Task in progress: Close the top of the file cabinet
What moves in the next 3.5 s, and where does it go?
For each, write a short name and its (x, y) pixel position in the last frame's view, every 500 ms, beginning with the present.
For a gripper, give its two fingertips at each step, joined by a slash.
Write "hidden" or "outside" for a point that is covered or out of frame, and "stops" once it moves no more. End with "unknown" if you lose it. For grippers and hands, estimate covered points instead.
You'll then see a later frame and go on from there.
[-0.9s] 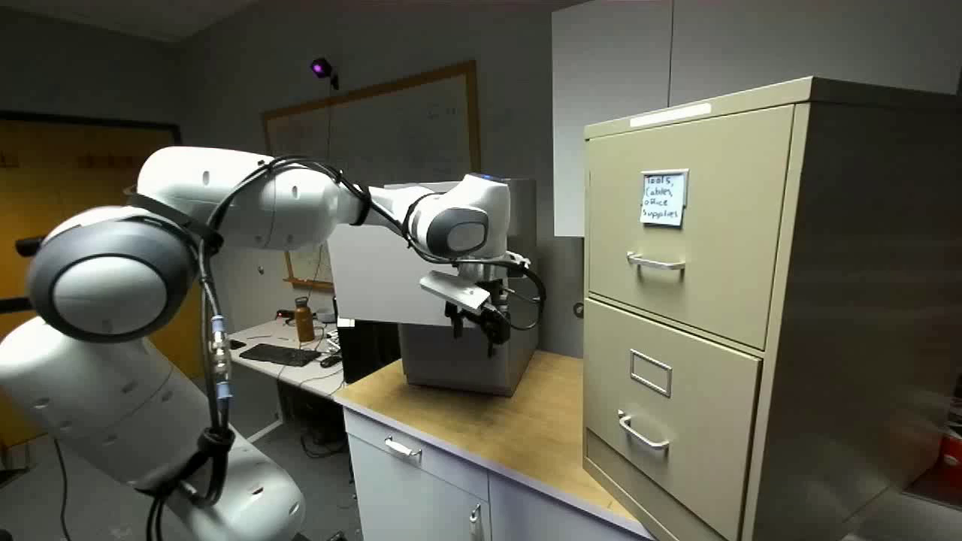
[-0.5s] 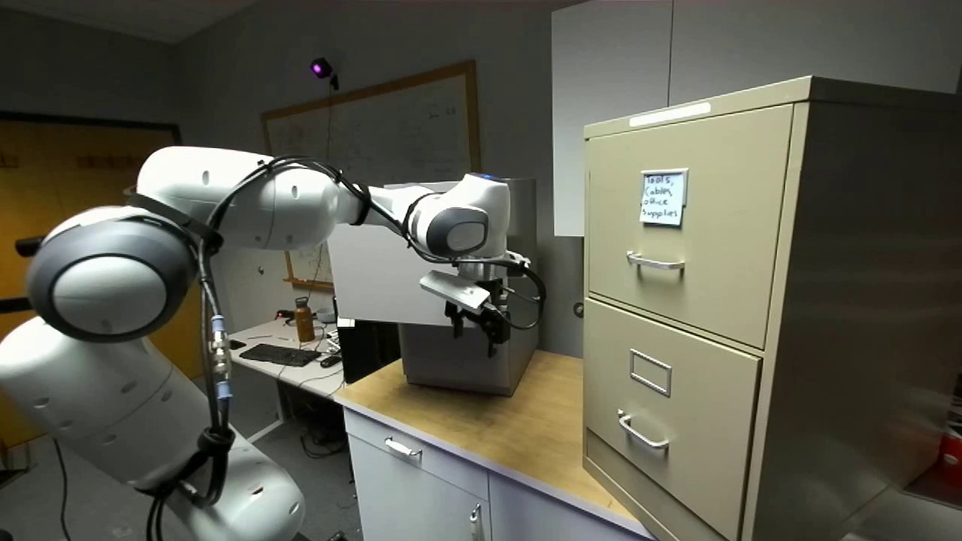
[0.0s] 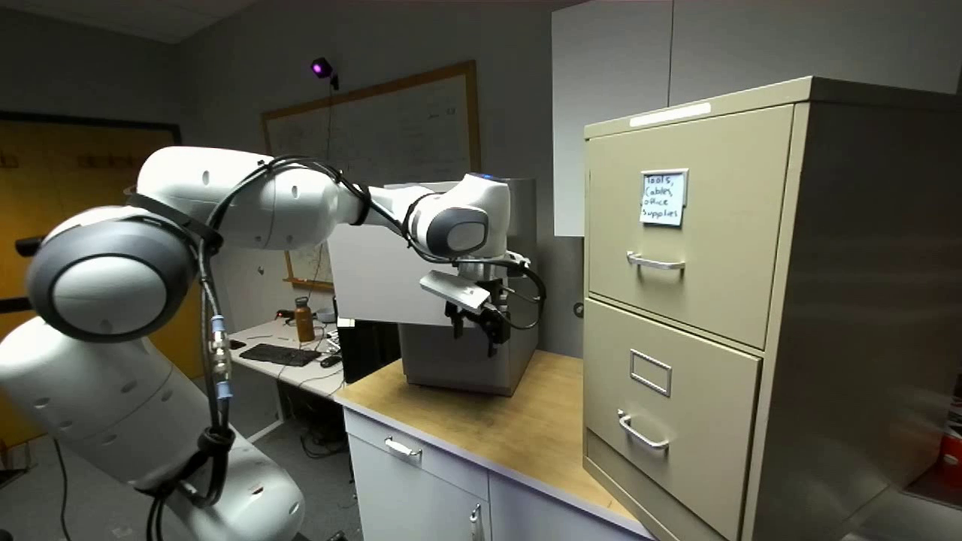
gray file cabinet drawer: (418, 261) (418, 261) (418, 261) (418, 261) (420, 261) (430, 257) (439, 253) (445, 251)
gripper: (492, 355)/(460, 338) (493, 354)/(461, 337) (492, 333)/(460, 319) (471, 294)/(453, 289) (449, 262)/(449, 262) (459, 254)/(459, 254) (473, 247)/(473, 247) (477, 240)/(477, 239)

